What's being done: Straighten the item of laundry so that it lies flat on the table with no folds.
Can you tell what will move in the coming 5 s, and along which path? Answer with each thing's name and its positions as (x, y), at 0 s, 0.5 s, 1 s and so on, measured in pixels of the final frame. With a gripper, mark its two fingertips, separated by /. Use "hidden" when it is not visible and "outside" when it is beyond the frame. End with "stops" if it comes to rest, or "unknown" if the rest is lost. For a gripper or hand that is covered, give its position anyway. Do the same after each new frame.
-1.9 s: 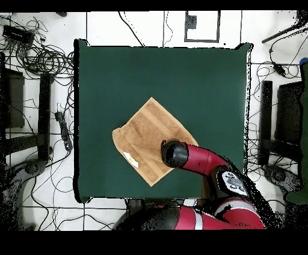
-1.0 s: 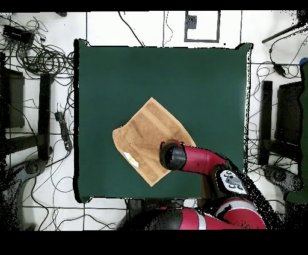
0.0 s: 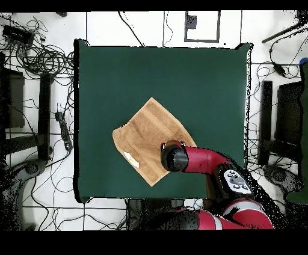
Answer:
tan towel: (154, 141) (154, 141) (154, 141) (154, 141) (154, 141) (155, 142) (158, 142) (164, 143) (167, 143) (175, 143) (186, 141)
gripper: (174, 145)/(174, 145) (174, 145)/(174, 145) (174, 145)/(174, 145) (174, 145)/(174, 145) (174, 145)/(174, 145) (175, 145)/(175, 145) (179, 145)/(179, 145) (185, 145)/(185, 145) (188, 145)/(188, 145) (198, 143)/(198, 143) (208, 140)/(208, 140)

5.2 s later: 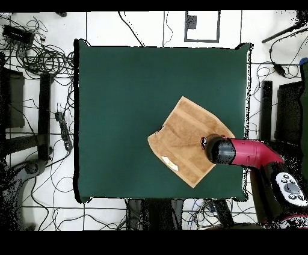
tan towel: (191, 141) (198, 139) (200, 139) stops
gripper: (213, 140)/(213, 140) (220, 138)/(220, 138) (220, 138)/(228, 137) (224, 140)/(233, 139) (229, 140)/(238, 141) (227, 143)/(237, 143) (223, 142)/(232, 142) (222, 143)/(231, 143) (221, 142)/(230, 142) (216, 142)/(225, 142) (210, 141)/(219, 141)

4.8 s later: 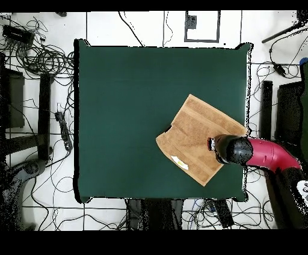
gripper: (212, 142)/(221, 142) (207, 141)/(216, 140) (205, 140)/(214, 139) (202, 138)/(211, 137) (202, 138)/(211, 137) (202, 139)/(211, 138) (202, 140)/(211, 139) (200, 141)/(209, 140) (197, 143)/(206, 142) stops

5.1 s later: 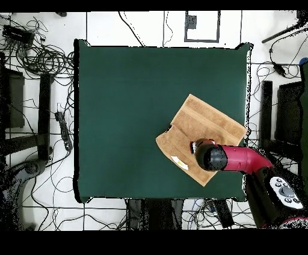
gripper: (196, 143)/(204, 143) (196, 143)/(205, 143) (196, 144)/(204, 144) (194, 144)/(203, 144) (192, 143)/(201, 144) (186, 142)/(194, 142) (180, 140)/(188, 140) (177, 139)/(185, 139) (174, 139)/(183, 140) (166, 142)/(175, 142) (165, 142)/(173, 142)

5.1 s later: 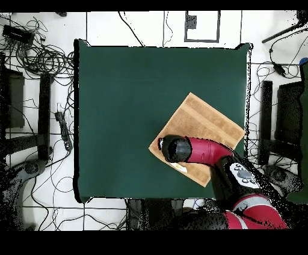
gripper: (165, 142)/(173, 142) (165, 142)/(173, 141) (164, 141)/(173, 141) (162, 141)/(170, 141) (160, 141)/(168, 141) (163, 143)/(172, 144) (152, 137)/(162, 137) (147, 136)/(157, 137) (164, 136)/(173, 138) (178, 144)/(188, 146) (179, 151)/(188, 152)

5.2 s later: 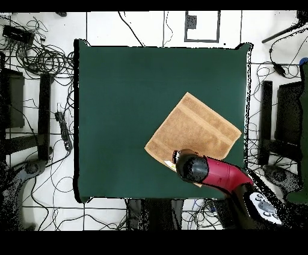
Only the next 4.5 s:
gripper: (181, 154)/(190, 155) (185, 159)/(194, 160) (186, 163)/(195, 164) (184, 166)/(193, 167) stops

